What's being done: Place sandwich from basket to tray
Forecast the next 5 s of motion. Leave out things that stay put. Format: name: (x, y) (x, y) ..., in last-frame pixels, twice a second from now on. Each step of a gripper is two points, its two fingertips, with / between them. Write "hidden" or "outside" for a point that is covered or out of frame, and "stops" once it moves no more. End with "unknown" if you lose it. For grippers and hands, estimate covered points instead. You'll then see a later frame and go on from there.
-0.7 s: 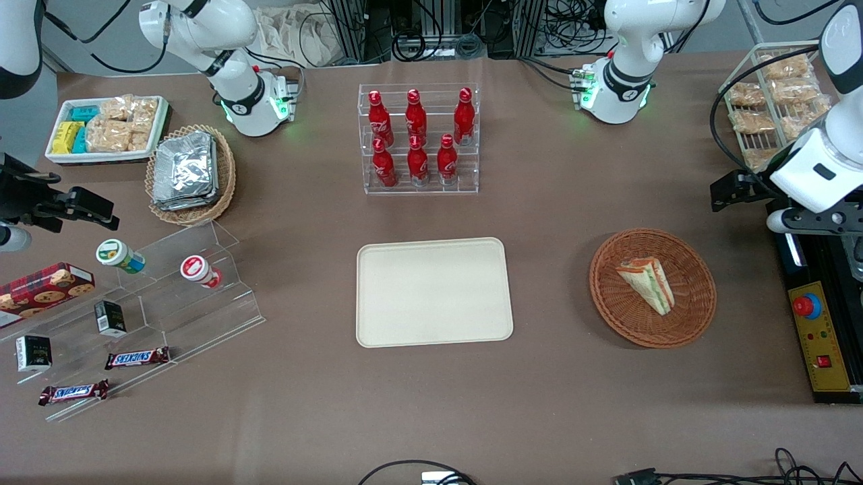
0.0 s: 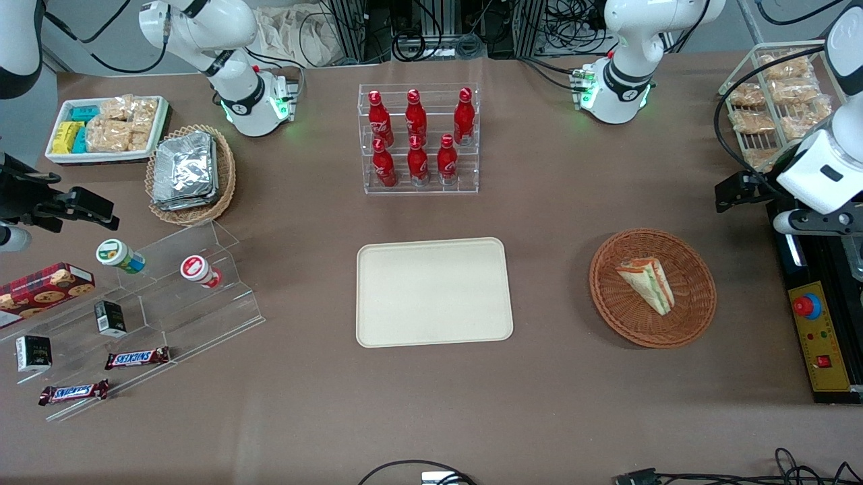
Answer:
triangular sandwich: (649, 283) (649, 283) (649, 283) (649, 283) (649, 283) (649, 283) (647, 284) (654, 280) (640, 276) (566, 269) hidden
gripper: (720, 207)/(777, 208) (719, 209)/(775, 208) (698, 250)/(742, 233) (669, 293)/(704, 272) (646, 298)/(676, 278) (638, 296)/(668, 276) (634, 295)/(656, 281) (648, 289)/(659, 282) (643, 281)/(652, 279) (558, 277)/(567, 276) (501, 278)/(509, 277)

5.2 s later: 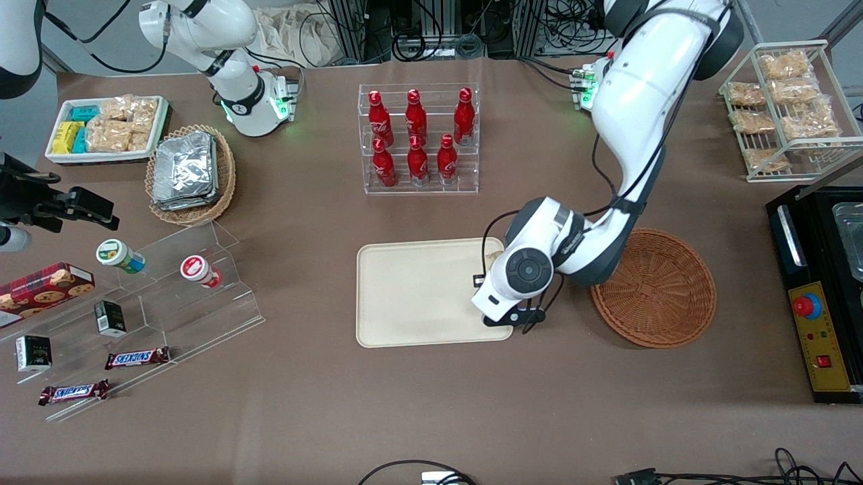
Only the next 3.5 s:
gripper: (495, 281)/(503, 281) (482, 287)/(497, 286) (503, 296)/(542, 290) (611, 264)/(661, 261) (710, 223)/(768, 223) (721, 213)/(777, 213) (730, 203)/(786, 201) (726, 197)/(783, 196)

